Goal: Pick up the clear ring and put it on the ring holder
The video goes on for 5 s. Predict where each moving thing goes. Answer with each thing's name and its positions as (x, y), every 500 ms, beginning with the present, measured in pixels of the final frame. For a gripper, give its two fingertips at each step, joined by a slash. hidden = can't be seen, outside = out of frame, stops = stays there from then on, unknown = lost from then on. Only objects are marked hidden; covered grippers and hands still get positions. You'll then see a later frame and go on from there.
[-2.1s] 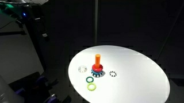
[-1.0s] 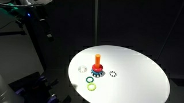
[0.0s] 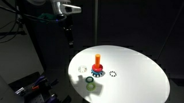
gripper: (71, 49)/(70, 44) (76, 53)/(73, 47) (80, 52)/(75, 46) (80, 51)/(75, 45) (81, 53)/(76, 47) (82, 55)/(77, 50) (83, 60)/(78, 55) (83, 65)/(78, 60) (83, 68)/(79, 63) (83, 69)/(79, 64) (83, 70)/(80, 65)

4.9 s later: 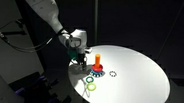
clear ring: (83, 69) (83, 69) (83, 69) (83, 69) (83, 69) (85, 65) (88, 59) (90, 53) (93, 50) (95, 50) (97, 52)
gripper: (83, 70)/(79, 65) (84, 71)/(80, 66) (84, 71)/(80, 66) (84, 72)/(80, 67) (84, 72)/(81, 67) (87, 68)/(84, 63) (88, 62)/(85, 57) (91, 56)/(87, 51) (94, 52)/(91, 47) (97, 52)/(93, 47) (98, 55)/(95, 50)

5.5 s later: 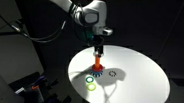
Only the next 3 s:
clear ring: (98, 54) (98, 61) (97, 65) stops
gripper: (99, 57)/(96, 52) (99, 59)/(96, 54) (96, 60)/(93, 54) (93, 59)/(90, 53) (87, 56)/(82, 51) (80, 53)/(75, 48) (74, 50)/(69, 45)

